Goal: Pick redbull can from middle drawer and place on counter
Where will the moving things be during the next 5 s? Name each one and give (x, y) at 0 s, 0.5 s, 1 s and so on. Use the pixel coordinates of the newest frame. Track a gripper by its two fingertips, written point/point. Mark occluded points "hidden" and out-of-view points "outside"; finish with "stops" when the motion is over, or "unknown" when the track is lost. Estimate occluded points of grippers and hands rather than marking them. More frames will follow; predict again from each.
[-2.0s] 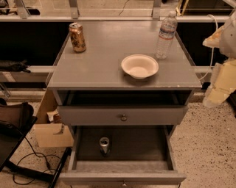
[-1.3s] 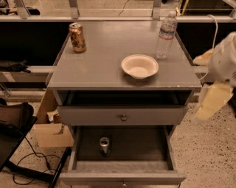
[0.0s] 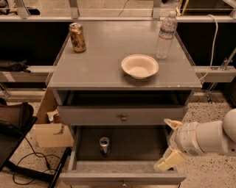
gripper with yellow padded fingers: (165, 120)/(156, 168) (157, 122)/(148, 166) (140, 127)/(134, 167) (133, 130)/(127, 168) (129, 131)/(124, 168) (122, 129)/(117, 164) (115, 129)/(110, 163) (107, 132)/(103, 162) (104, 136)/(100, 156) (103, 139)/(100, 151) (102, 140)/(99, 153)

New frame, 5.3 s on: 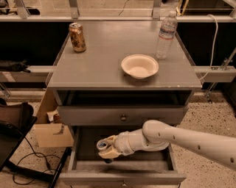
slim silver and blue Red Bull can: (105, 151) (101, 137) (92, 105) (82, 69) (84, 53) (91, 48) (102, 51) (101, 52) stops
gripper with yellow padded fingers: (102, 140)/(99, 153) (97, 125)/(93, 139) (87, 90)/(82, 107) (78, 53)/(71, 69) (80, 38)/(73, 51) (87, 35)/(81, 44) (98, 39)/(93, 47) (97, 39)/(92, 47) (97, 39)/(90, 49) (97, 34)/(87, 52) (105, 21)/(93, 38)

